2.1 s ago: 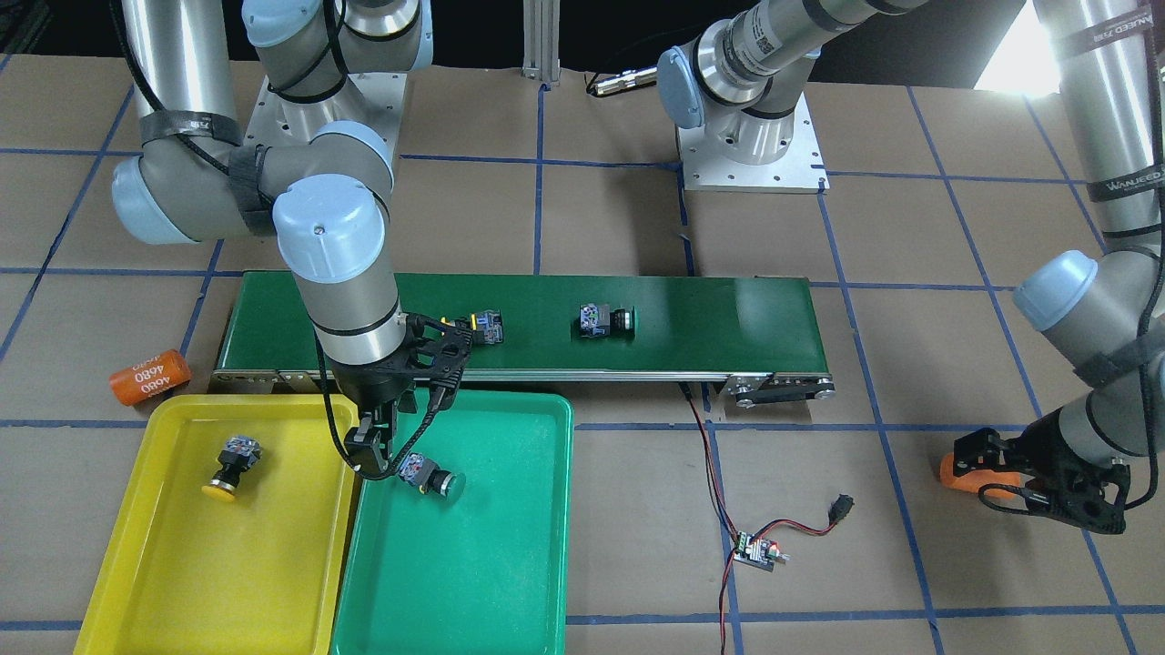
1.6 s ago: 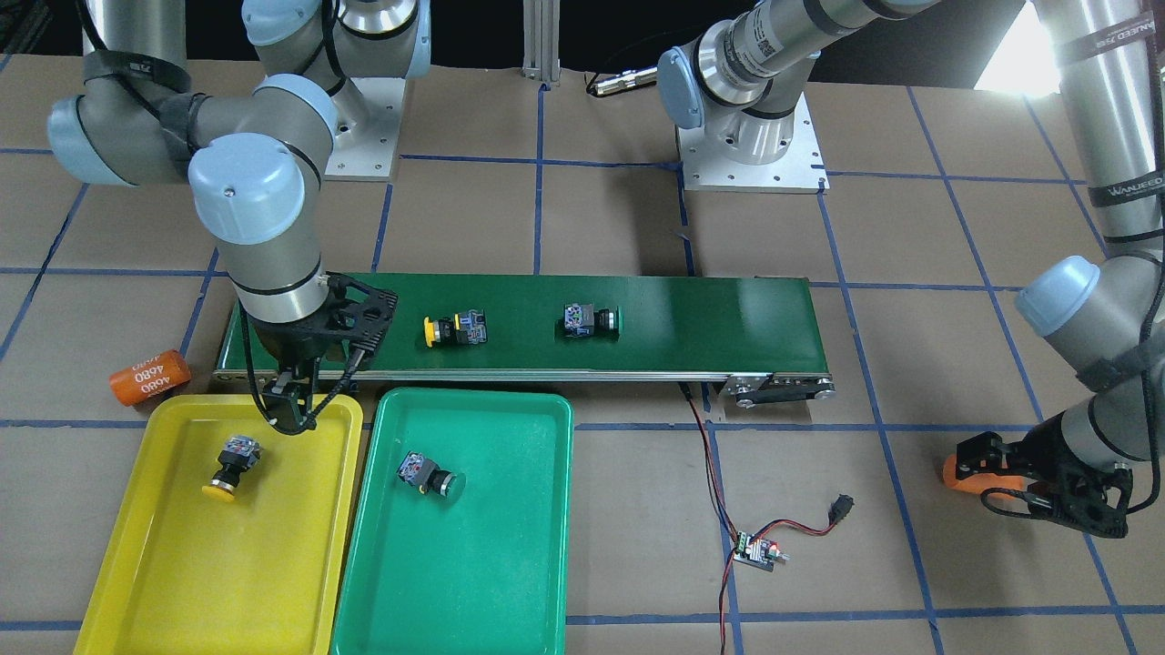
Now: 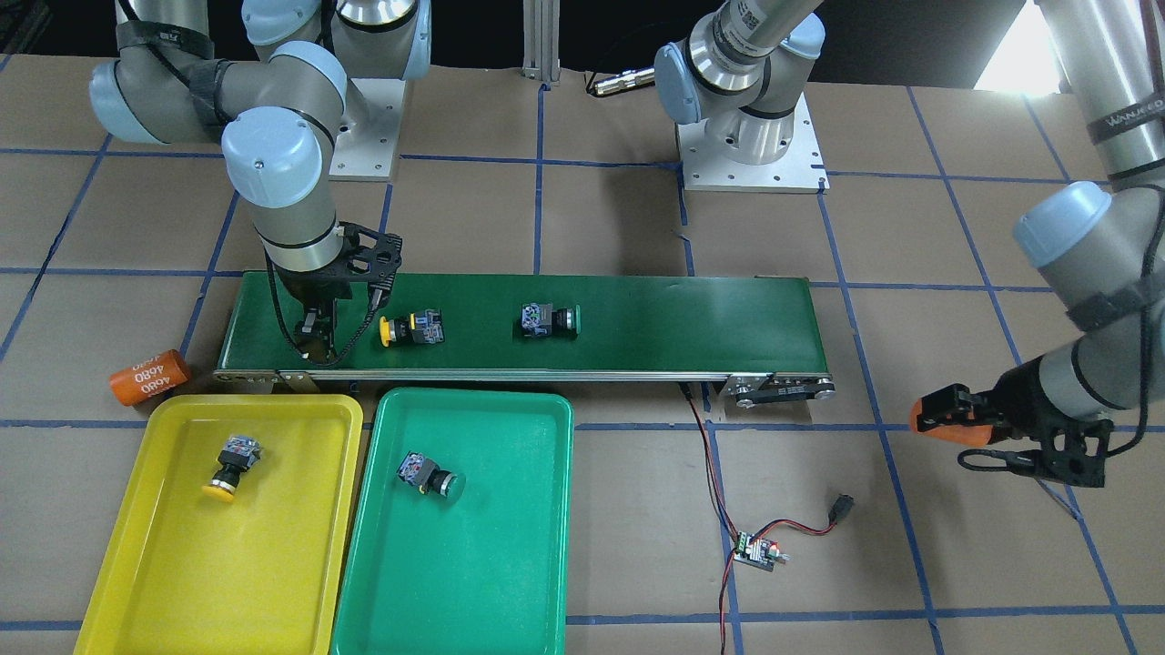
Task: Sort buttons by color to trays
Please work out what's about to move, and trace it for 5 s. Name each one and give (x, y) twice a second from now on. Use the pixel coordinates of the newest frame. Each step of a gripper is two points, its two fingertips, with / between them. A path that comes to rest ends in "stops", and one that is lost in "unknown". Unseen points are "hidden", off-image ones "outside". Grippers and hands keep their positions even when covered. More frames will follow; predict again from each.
yellow push button: (411, 329) (399, 329) (387, 329) (346, 360) (294, 403) (266, 445) (266, 473) stops
green push button: (550, 320) (538, 320) (526, 320) (514, 320) (502, 320) (489, 319) (476, 318) (464, 318) (451, 318) (438, 318) (427, 319)
orange cylinder: (952, 420) (851, 375) (750, 331) (715, 322) (705, 327) (692, 322) (679, 313) (667, 317) (655, 318) (642, 317) (630, 316)
robot's left gripper: (981, 439)/(921, 428) (841, 380)/(779, 372) (768, 328)/(708, 324) (730, 324)/(673, 320) (746, 336)/(681, 334) (782, 302)/(708, 299) (810, 236)/(728, 232) (843, 241)/(760, 237) (851, 249)/(770, 245) stops
robot's right gripper: (346, 298)/(331, 355) (371, 296)/(363, 352) (381, 297)/(375, 349) (377, 319)/(375, 338) (328, 361)/(321, 382) (245, 433)/(232, 456) (261, 398)/(227, 459) (311, 312)/(281, 371) (353, 289)/(330, 340) (365, 295)/(346, 347) (385, 294)/(372, 349)

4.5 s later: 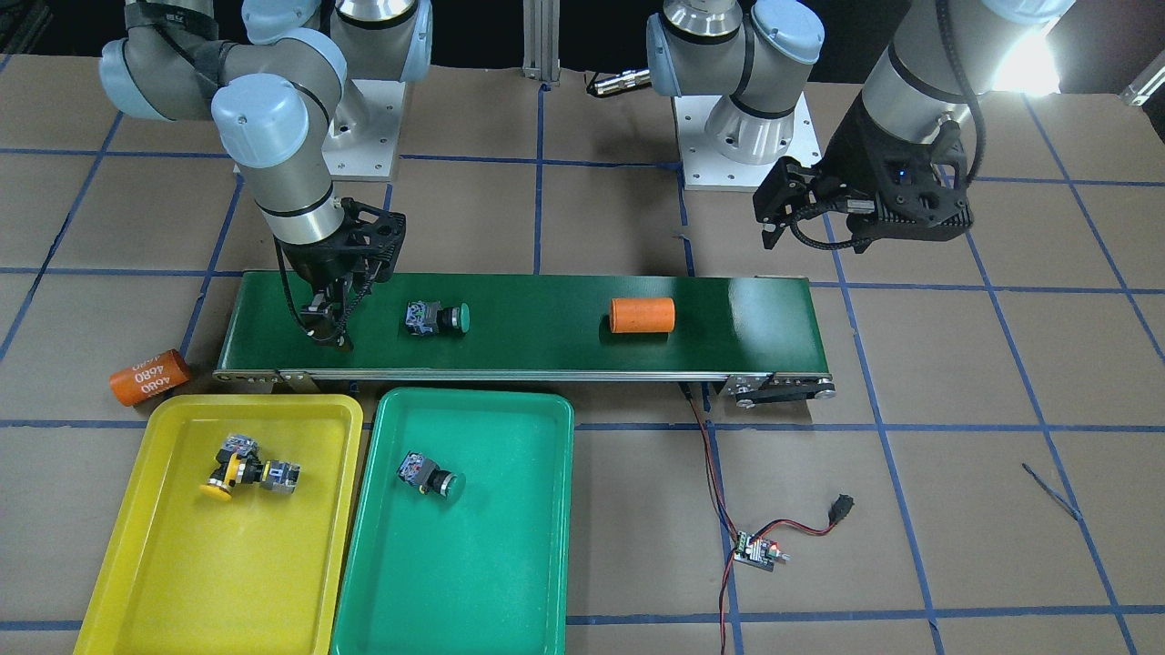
green push button: (437, 318) (426, 320) (415, 321) (404, 322) (400, 375) (406, 431) (412, 450) stops
orange cylinder: (641, 317) (629, 316) (617, 315) (606, 315) (593, 315) (580, 315) (567, 315) (553, 315) (539, 315) (524, 315) (509, 315)
robot's right gripper: (367, 295)/(348, 347) (386, 294)/(374, 349) (392, 294)/(385, 346) (391, 311)/(388, 339) (388, 354)/(384, 381) (397, 415)/(392, 448) (394, 382)/(382, 453) (365, 259)/(348, 334) (353, 166)/(335, 236) (352, 154)/(328, 221) (369, 153)/(307, 210)

